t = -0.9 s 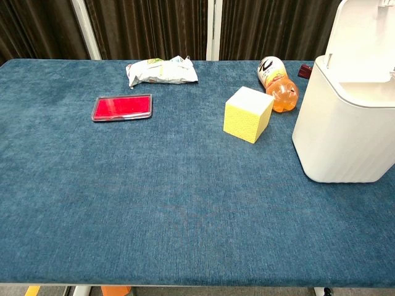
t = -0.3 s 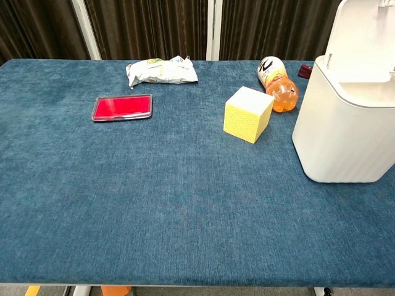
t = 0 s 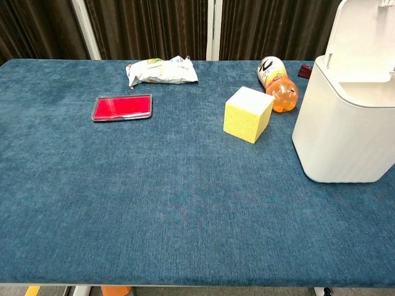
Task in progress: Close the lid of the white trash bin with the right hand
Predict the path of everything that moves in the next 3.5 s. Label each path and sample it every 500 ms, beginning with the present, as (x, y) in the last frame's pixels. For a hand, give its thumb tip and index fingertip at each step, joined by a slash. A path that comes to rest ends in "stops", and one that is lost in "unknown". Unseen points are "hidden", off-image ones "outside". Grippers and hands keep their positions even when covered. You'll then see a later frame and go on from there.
white trash bin lid: (365, 39) (365, 39) (365, 39) (369, 42) (369, 63) (368, 81) stops
black right robot hand: outside outside outside outside (351, 57)/(373, 57) (349, 81)/(372, 89) (346, 78)/(363, 89) outside

